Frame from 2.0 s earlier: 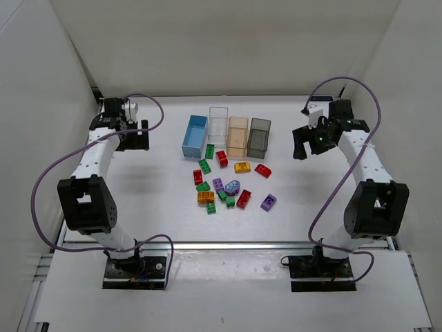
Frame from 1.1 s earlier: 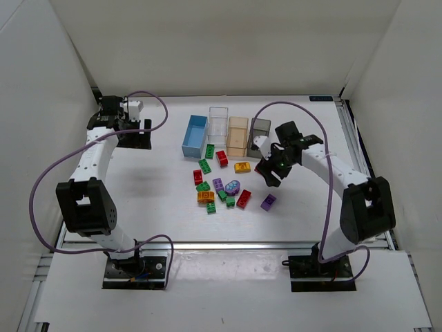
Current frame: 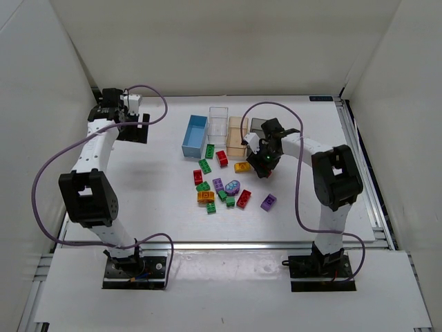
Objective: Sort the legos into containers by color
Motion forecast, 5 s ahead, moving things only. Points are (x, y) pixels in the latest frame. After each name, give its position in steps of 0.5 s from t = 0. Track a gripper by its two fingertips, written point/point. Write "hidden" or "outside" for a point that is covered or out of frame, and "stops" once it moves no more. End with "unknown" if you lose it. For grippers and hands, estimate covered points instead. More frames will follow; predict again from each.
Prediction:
red rectangular brick: (263, 171) (262, 176) (252, 133) (256, 135) (258, 144) stops
red rectangular brick: (243, 199) (243, 199) (243, 199) (243, 199) (243, 199) (243, 199) (243, 199) (243, 199) (243, 199) (245, 179) (249, 139)
robot's left gripper: (124, 139)/(145, 142) (122, 137)/(144, 140) (124, 138)/(146, 140) (125, 133)/(147, 136) (131, 141)/(152, 144) (137, 143)/(158, 148) (139, 149)/(159, 154) (137, 150)/(158, 155) (137, 150)/(157, 155) (138, 149)/(158, 154) (151, 140)/(170, 147)
robot's right gripper: (260, 177)/(267, 167) (262, 178)/(265, 172) (251, 134)/(256, 129) (258, 137)/(264, 134) (249, 144)/(262, 137) (258, 185)/(257, 169) (249, 200)/(241, 184) (251, 207)/(240, 192) (248, 208)/(239, 196) (249, 195)/(246, 188) (247, 141)/(250, 136)

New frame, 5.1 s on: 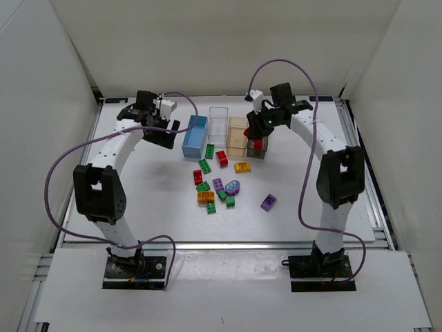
red rectangular brick: (250, 131) (258, 142) stops
robot's left gripper: (152, 140)/(171, 146) (153, 140)/(172, 147) (174, 147)/(188, 155) (207, 149)/(215, 165) (217, 149)/(222, 167) (221, 145)/(226, 162) (221, 146)/(226, 163) (221, 153)/(226, 165) (219, 151)/(223, 162) (232, 91)/(239, 104) (235, 112)/(244, 119)
robot's right gripper: (249, 138)/(253, 134) (254, 141)/(261, 137) (254, 138)/(266, 131) (266, 130)/(283, 119) (276, 134)/(293, 124) (280, 136)/(297, 126) (281, 136)/(299, 126) (282, 136)/(300, 126) (282, 137)/(300, 128) (283, 137)/(301, 128) (292, 132)/(313, 124)

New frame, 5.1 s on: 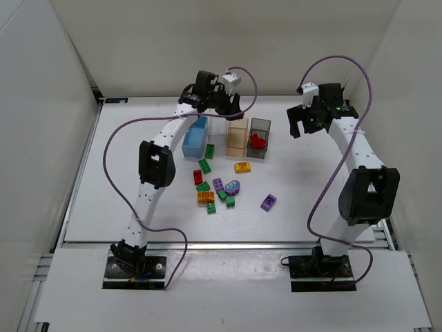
red rounded brick with flower print: hidden hidden (253, 114) (257, 121) (259, 129) (258, 133) stops
robot's left gripper: (235, 110)/(243, 117) (248, 105)/(256, 112) (252, 112)/(260, 118) (255, 114)/(262, 121) (256, 111)/(266, 120) (234, 107)/(246, 115) (177, 148)/(192, 151) (184, 170)/(198, 169) (196, 176)/(210, 174) (193, 175)/(208, 174) (191, 177)/(201, 176)
robot's right gripper: (292, 133)/(313, 125) (292, 134)/(313, 127) (294, 135)/(315, 128) (296, 137)/(317, 129) (295, 139)/(317, 131) (294, 140)/(315, 132) (292, 137)/(314, 131) (292, 138)/(313, 132) (291, 143)/(312, 137) stops

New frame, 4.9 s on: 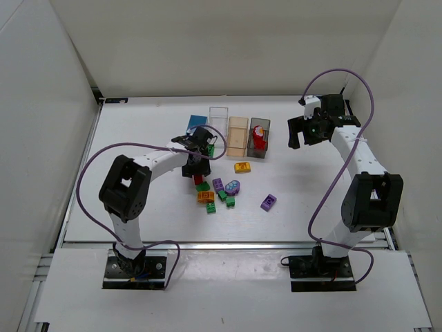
red rectangular brick: (198, 177) (198, 176) (241, 123) (252, 118) (257, 121) (263, 131) stops
robot's left gripper: (191, 176)/(204, 175) (194, 177)/(202, 176) (236, 126)/(243, 128) (249, 127)/(254, 127) (256, 121)/(262, 121) (252, 121)/(264, 124) (210, 64)/(226, 68) (173, 112)/(186, 106) (162, 116)/(176, 110) stops
robot's right gripper: (290, 145)/(310, 139) (290, 145)/(310, 139) (290, 145)/(310, 139) (292, 142)/(313, 135) (293, 141)/(314, 135) (291, 144)/(310, 135) (282, 180)/(285, 158) (281, 202)/(269, 182) (273, 216)/(259, 198) (271, 210)/(259, 193) (270, 206)/(263, 196)

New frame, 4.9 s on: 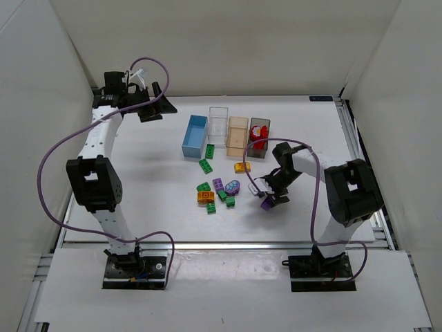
dark purple brick: (269, 203) (261, 190) (237, 137) (236, 141) (236, 142) (236, 142) hidden hidden (236, 142) stops
purple rounded brick with blue print: (232, 187) (232, 187) (232, 187) (232, 187) (232, 187) (232, 187) (231, 186) (227, 184) hidden (235, 138) (234, 142)
robot's left gripper: (163, 117)/(176, 111) (166, 126)/(180, 120) (160, 127)/(177, 123) (161, 129)/(177, 127) (188, 139)/(201, 145) (229, 166)/(241, 178) (232, 186)/(244, 199) (229, 184)/(236, 191) (235, 112)/(243, 118) (235, 129)/(244, 135) (229, 110)/(245, 118)
robot's right gripper: (271, 207)/(261, 193) (263, 195)/(259, 188) (232, 131)/(233, 124) (231, 137)/(234, 131) (233, 139)/(241, 128) (293, 109)/(310, 104) (299, 119)/(316, 116) (300, 119)/(317, 116) (295, 123)/(310, 119) (290, 123)/(306, 119) (284, 134)/(296, 126)

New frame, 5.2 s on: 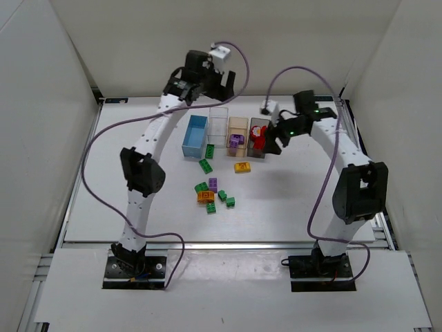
light purple flat brick: (213, 185) (213, 185) (213, 185) (213, 185) hidden hidden hidden hidden hidden hidden (236, 138)
robot's left gripper: (214, 86)/(232, 94) (130, 105)/(153, 103) (130, 117)/(153, 115) (130, 120)/(153, 119) (131, 120)/(153, 119) (134, 123)/(156, 122) (135, 122)/(157, 120) (139, 119)/(161, 118) (143, 115)/(164, 113) (143, 115)/(165, 114) (146, 117)/(167, 116)
robot's right gripper: (262, 151)/(268, 138) (224, 171)/(223, 158) (216, 185)/(215, 171) (213, 192)/(213, 177) (209, 193)/(208, 179) (212, 195)/(210, 178) (213, 193)/(211, 180) (220, 174)/(221, 161) (234, 136)/(239, 124) (232, 132)/(237, 121) (233, 133)/(239, 121)

